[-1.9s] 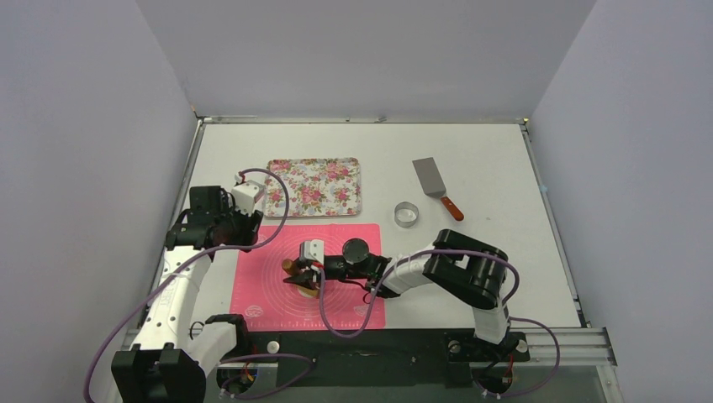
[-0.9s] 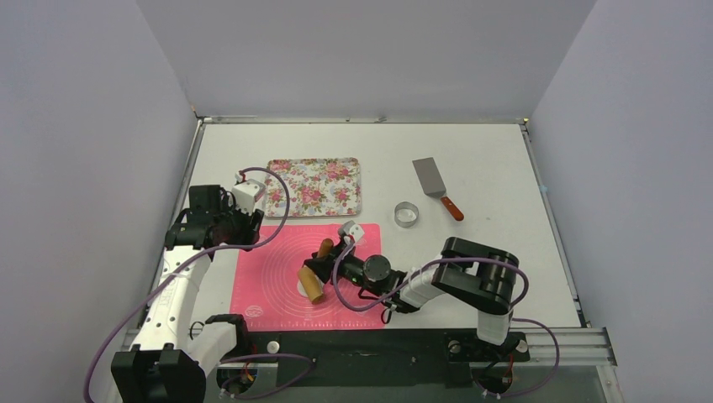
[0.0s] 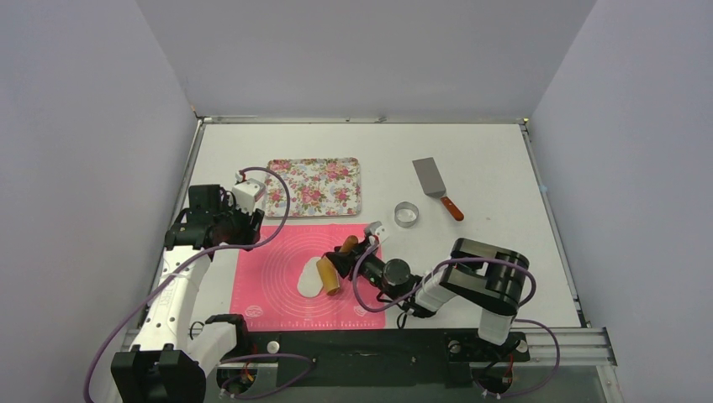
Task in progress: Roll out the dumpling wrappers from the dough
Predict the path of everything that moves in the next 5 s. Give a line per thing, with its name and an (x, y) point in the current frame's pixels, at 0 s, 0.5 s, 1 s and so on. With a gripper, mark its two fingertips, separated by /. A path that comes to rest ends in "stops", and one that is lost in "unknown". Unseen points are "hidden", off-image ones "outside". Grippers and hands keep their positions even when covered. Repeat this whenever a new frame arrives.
wooden dough roller: (334, 267) (315, 266) (322, 263) (312, 264) (316, 261) (321, 258) (308, 262) (314, 260) (314, 264) (313, 269) (313, 271)
right gripper: (325, 255)/(338, 246) (304, 253)/(315, 244) (313, 250)/(324, 241) (302, 251)/(313, 242) (306, 248)/(318, 240) (311, 245)/(323, 237) (297, 250)/(309, 241) (302, 247)/(314, 239) (309, 251)/(319, 246) (308, 257)/(319, 250) (307, 258)/(319, 250)

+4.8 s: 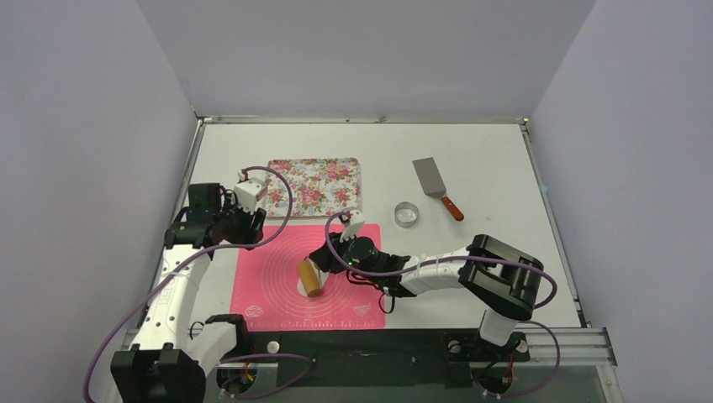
left gripper: (251, 248)/(261, 237) (251, 248)/(261, 237) (250, 248)/(261, 237) (250, 246)/(262, 235) (252, 249)/(269, 236) (259, 253)/(278, 239) (288, 270)/(293, 248) (296, 269)/(300, 249) (297, 262)/(305, 247) (301, 255)/(309, 242) (302, 257)/(309, 245)
right gripper: (310, 257)/(321, 249) (303, 260)/(315, 252) (300, 261)/(313, 253) (308, 259)/(321, 252) (307, 267)/(314, 257) (305, 273)/(308, 260) (305, 269)/(308, 257) (305, 266)/(310, 254) (305, 264)/(311, 252) (305, 262)/(313, 250) (307, 268)/(315, 255)

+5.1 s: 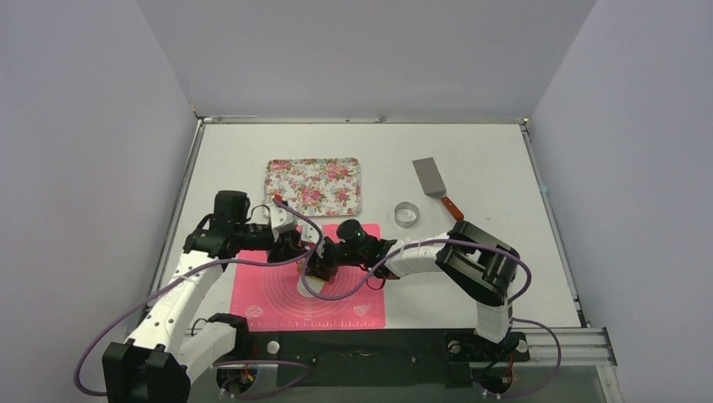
wooden dough roller: (313, 266) (313, 266) (313, 267) (313, 268) (312, 266) (309, 265) (307, 272) (306, 279) (304, 285) (299, 271) (303, 269)
left gripper: (302, 258)/(310, 246) (303, 258)/(311, 246) (303, 260)/(312, 247) (301, 259)/(311, 247) (281, 253)/(300, 241) (261, 248)/(289, 235) (257, 252)/(285, 237) (254, 255)/(282, 239) (251, 258)/(278, 242) (250, 256)/(277, 239) (248, 254)/(276, 236)
right gripper: (308, 271)/(315, 257) (309, 272)/(317, 258) (309, 266)/(317, 255) (310, 265)/(317, 254) (304, 263)/(311, 252) (298, 262)/(305, 250) (294, 271)/(303, 259) (291, 281)/(302, 267) (289, 291)/(301, 275) (284, 277)/(291, 262) (287, 274)/(294, 261)

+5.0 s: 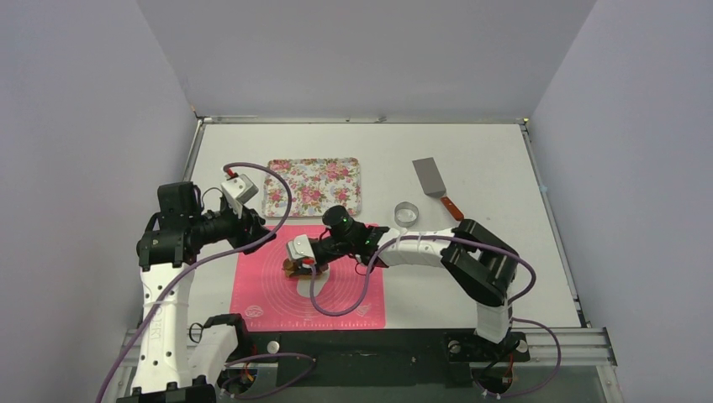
left gripper: (248, 254)/(276, 236) (266, 274)/(287, 261) (274, 269)/(293, 257) (282, 265)/(298, 252) (291, 261)/(304, 247) stops
right gripper: (287, 274)/(294, 260) (293, 272)/(299, 256) (294, 270)/(299, 255) (294, 268)/(300, 254) (295, 266)/(301, 253) (309, 275)/(306, 259) (308, 279)/(313, 258) (295, 279)/(318, 252) (285, 275)/(321, 245) (293, 258)/(311, 239) (292, 256)/(309, 241)

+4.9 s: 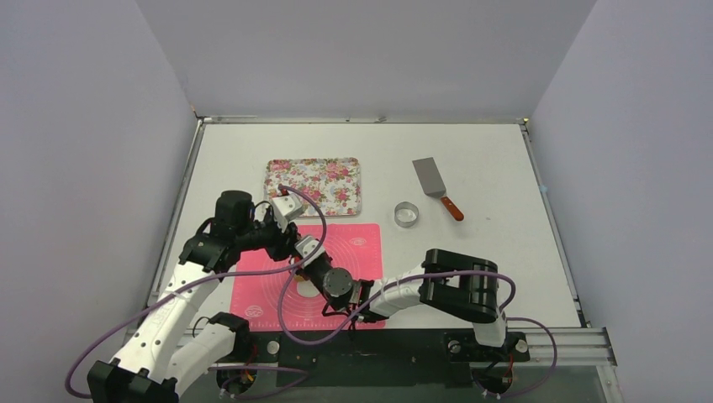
wooden dough roller: (304, 268) (307, 269) (309, 270) (310, 275) (314, 289) (314, 291) (306, 281) (300, 270) (306, 275) stops
left gripper: (290, 260)/(303, 248) (277, 254)/(293, 239) (265, 248)/(283, 229) (248, 265)/(264, 238) (239, 279)/(254, 249) (237, 283)/(253, 252) (237, 283)/(253, 253) (237, 283)/(253, 253) (237, 283)/(253, 253) (248, 275)/(264, 249) (271, 282)/(294, 271)
right gripper: (292, 256)/(309, 240) (295, 258)/(312, 243) (298, 259)/(315, 247) (298, 269)/(306, 254) (301, 282)/(310, 265) (298, 283)/(309, 265) (294, 273)/(301, 257) (301, 268)/(306, 254) (314, 280)/(318, 266) (317, 282)/(321, 267) (319, 280)/(324, 265)

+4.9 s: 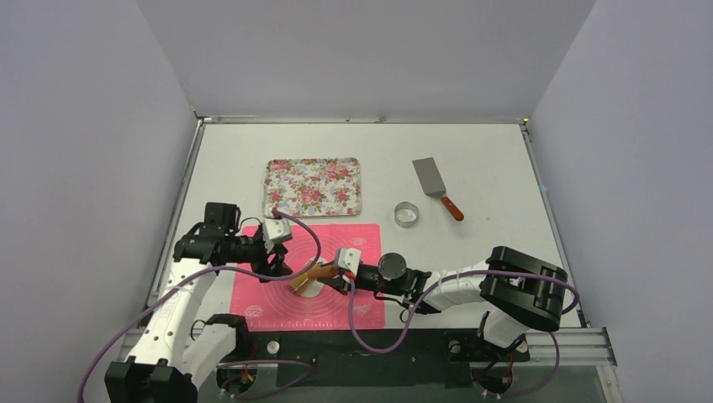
left gripper: (266, 282)/(292, 271) (301, 287)/(310, 271) (311, 280)/(315, 266) stops
right gripper: (319, 281)/(324, 265) (320, 279)/(326, 265) (323, 277)/(329, 263) (321, 280)/(330, 260) (319, 284)/(331, 257) (328, 285)/(332, 256) (338, 287)/(333, 254) stops

